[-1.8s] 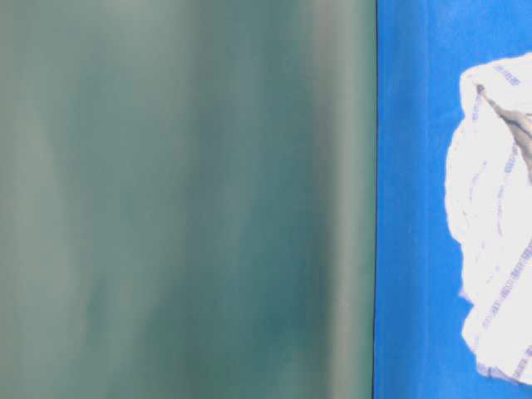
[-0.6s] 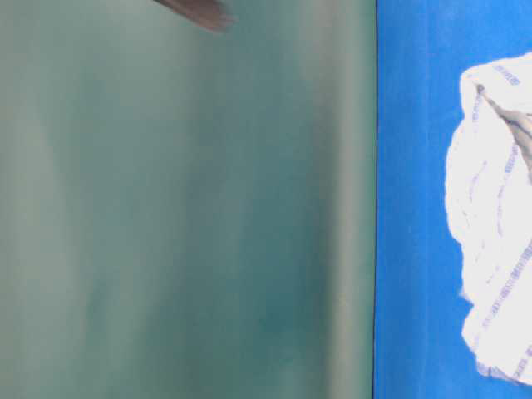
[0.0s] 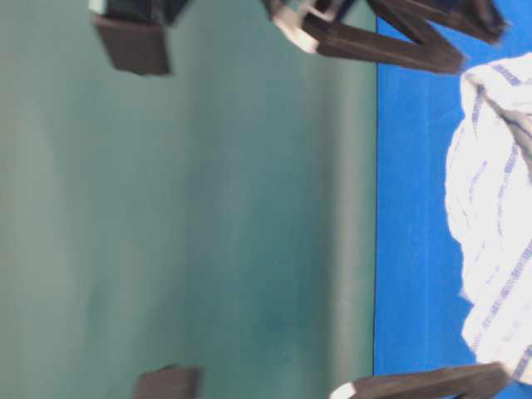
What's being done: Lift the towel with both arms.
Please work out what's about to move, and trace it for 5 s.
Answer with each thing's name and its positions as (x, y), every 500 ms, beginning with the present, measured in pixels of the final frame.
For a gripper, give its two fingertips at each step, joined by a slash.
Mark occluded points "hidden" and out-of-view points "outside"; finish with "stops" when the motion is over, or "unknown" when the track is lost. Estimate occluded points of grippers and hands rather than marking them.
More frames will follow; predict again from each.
white towel with blue stripes: (497, 218) (497, 218) (470, 218) (342, 219) (214, 220) (149, 220) (281, 208) (488, 191) stops
left gripper: (504, 371)/(530, 397) (520, 348)/(530, 375) (491, 334)/(491, 359) (295, 347)/(296, 366) (98, 361)/(100, 373) outside outside (65, 349)/(82, 397) (305, 309)/(351, 353) (481, 281)/(517, 324) (530, 278)/(530, 317)
right gripper: (462, 65)/(504, 33) (501, 82)/(520, 65) (530, 96)/(530, 90) outside outside outside outside (25, 105)/(19, 75) (264, 88)/(289, 50) (449, 82)/(482, 37) (521, 94)/(530, 55)

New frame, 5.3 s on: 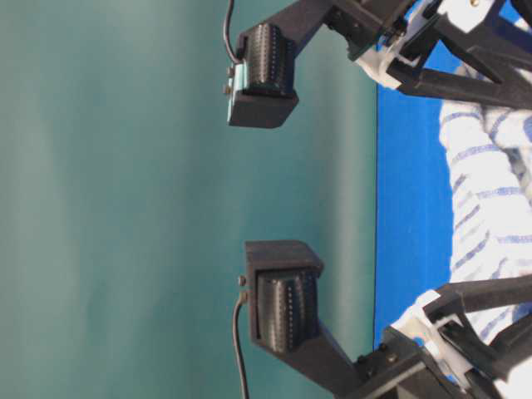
white towel with blue stripes: (492, 191) (487, 195) (418, 201) (261, 210) (195, 192) (195, 195) (488, 183) (492, 185) stops
left gripper: (530, 283)/(530, 312) (519, 288)/(522, 305) (387, 304)/(391, 314) (91, 334)/(93, 344) outside outside outside (140, 330)/(156, 387) (375, 309)/(403, 342) (527, 299)/(530, 332) (530, 277)/(530, 306)
right gripper: (530, 105)/(530, 76) (512, 107)/(515, 91) (374, 110)/(378, 101) (73, 113)/(76, 104) outside outside outside (79, 93)/(72, 63) (305, 33)/(326, 3) (477, 14)/(502, 0) (530, 10)/(530, 1)

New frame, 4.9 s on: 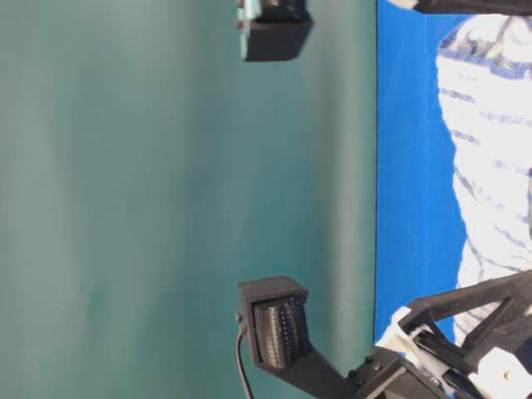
white towel with blue stripes: (492, 181) (492, 181) (393, 186) (295, 191) (96, 204) (52, 190) (120, 187) (430, 157) (494, 151) (494, 151) (494, 157)
left gripper: (530, 274)/(530, 309) (530, 287)/(530, 293) (360, 301)/(361, 309) (189, 314)/(191, 326) (4, 324)/(6, 334) outside outside outside outside (434, 337)/(482, 364) (467, 324)/(500, 347)
right gripper: (530, 10)/(530, 0) (530, 12)/(530, 3) (365, 16)/(366, 7) (197, 20)/(201, 12) (10, 21)/(12, 12) outside outside outside outside (347, 50)/(387, 21) (408, 62)/(439, 40)

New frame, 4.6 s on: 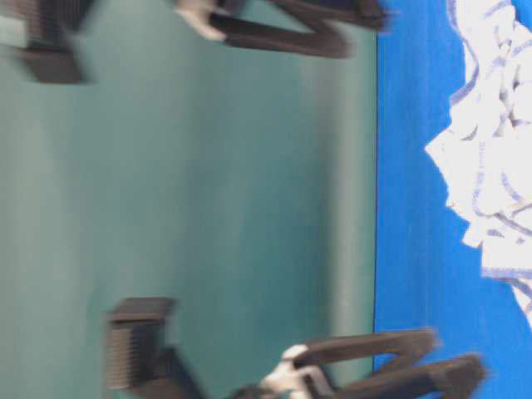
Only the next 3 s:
white towel with blue stripes: (494, 151) (494, 159) (494, 166) (417, 171) (285, 174) (154, 160) (52, 145)
left gripper: (434, 337)/(482, 364) (476, 321)/(505, 342) (518, 306)/(527, 320) (422, 318)/(422, 326) (234, 336)/(235, 345) outside outside
right gripper: (347, 50)/(387, 21) (424, 66)/(452, 45) (501, 81)/(518, 70) (424, 85)/(429, 78) (254, 84)/(258, 76) outside outside

